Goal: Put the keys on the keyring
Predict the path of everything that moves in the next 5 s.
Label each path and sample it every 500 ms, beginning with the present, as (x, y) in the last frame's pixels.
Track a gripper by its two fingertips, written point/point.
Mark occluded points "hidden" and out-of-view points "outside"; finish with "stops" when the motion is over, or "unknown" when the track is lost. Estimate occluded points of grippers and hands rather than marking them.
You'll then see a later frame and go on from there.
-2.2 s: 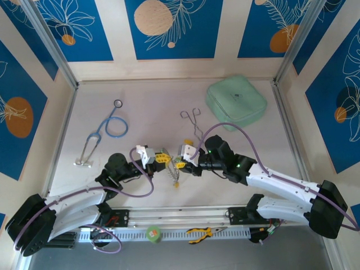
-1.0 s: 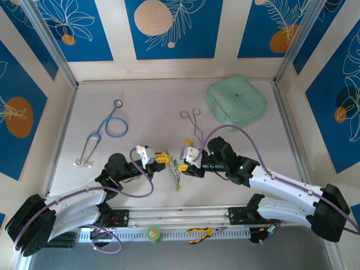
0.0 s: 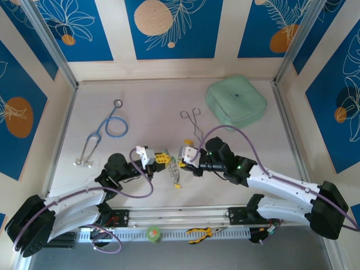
robot's right gripper: (179, 162)/(180, 159) (181, 162)/(181, 159) (177, 166)/(179, 159) (175, 165)/(176, 161) (175, 163)/(175, 162) (175, 161)/(175, 160) (180, 155)/(180, 155) (177, 159)/(177, 159) stops

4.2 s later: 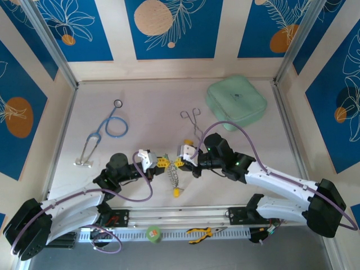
metal keyring holder with rings: (172, 171) (172, 171) (172, 171) (171, 171) (169, 169) (159, 167) (160, 167) (161, 168) (158, 166) stops
key with green tag: (176, 164) (176, 164) (176, 164) (178, 169) (180, 177) (180, 177) (179, 177) (179, 178) (178, 178) stops
key with yellow tag: (177, 192) (177, 192) (177, 192) (177, 191) (174, 189) (169, 183) (172, 180) (172, 180) (168, 182) stops
second key with green tag: (165, 157) (165, 157) (165, 157) (165, 156) (163, 155) (151, 153) hidden hidden hidden hidden hidden
robot's left gripper: (169, 163)/(169, 163) (169, 163)/(169, 163) (169, 163)/(169, 163) (169, 163)/(169, 163) (166, 159)/(166, 159) (158, 158)/(158, 158) (157, 158)/(157, 158) (157, 159)/(157, 159) (154, 157)/(154, 157) stops
robot's right gripper: (176, 163)/(176, 163) (175, 162)/(175, 161) (176, 161)/(176, 161) (177, 162)/(177, 161) (180, 155)/(181, 152) (183, 169)/(188, 164) (184, 173)/(184, 166) (181, 178)/(179, 172) (180, 181)/(179, 176) (179, 180)/(179, 178) (179, 180)/(179, 180)

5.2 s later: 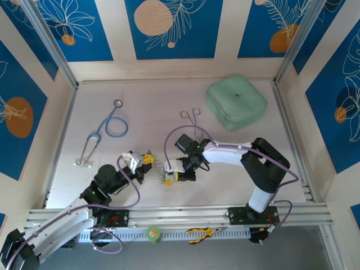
metal keyring holder with rings: (157, 166) (160, 168) (163, 170) (168, 171) stops
key with green tag: (176, 177) (177, 171) (176, 167) (173, 166) (172, 163) (172, 162) (172, 161) (172, 160) (172, 160) (175, 165) (187, 178)
key with yellow tag: (168, 182) (166, 186) (166, 190) (172, 193) stops
robot's left gripper: (154, 157)/(154, 157) (161, 162)/(161, 162) (167, 163)/(167, 163) stops
robot's right gripper: (178, 179)/(178, 179) (180, 165)/(180, 165) (177, 166)/(177, 166) (173, 165)/(173, 165) (172, 162)/(172, 162) (171, 160)/(171, 160) (172, 160)/(172, 160) (172, 160)/(172, 160) (172, 160)/(172, 159) (173, 161)/(173, 155) (172, 161)/(172, 155)

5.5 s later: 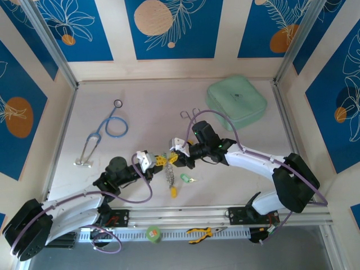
key with green tag: (187, 178) (187, 178) (187, 178) (188, 178) (188, 178) (188, 178) (188, 178) (188, 178) (188, 178) (188, 178) (180, 164)
robot's right gripper: (170, 162)/(170, 160) (171, 161)/(171, 161) (171, 161)/(171, 161) (182, 152)/(186, 147) (196, 156)/(203, 154) (191, 167)/(198, 166) (191, 176)/(197, 180) (190, 176)/(194, 180) (191, 177)/(194, 179) (192, 178)/(193, 179) (185, 159)/(185, 159)

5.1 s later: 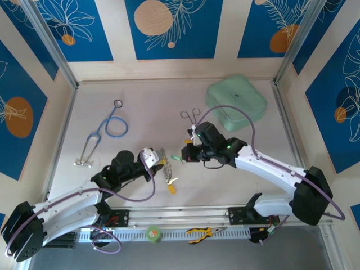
key with green tag: (178, 159) (178, 165) (173, 163) (172, 163) (172, 163) (172, 164) (174, 160) stops
second key with green tag: (159, 155) (160, 155) hidden hidden hidden hidden (166, 150) stops
robot's right gripper: (183, 155)/(183, 155) (177, 157)/(178, 157) (171, 159)/(171, 159) (171, 159)/(171, 159) (171, 159)/(172, 159) (171, 159)/(175, 154) (177, 149)/(181, 144) (171, 156)/(174, 154) stops

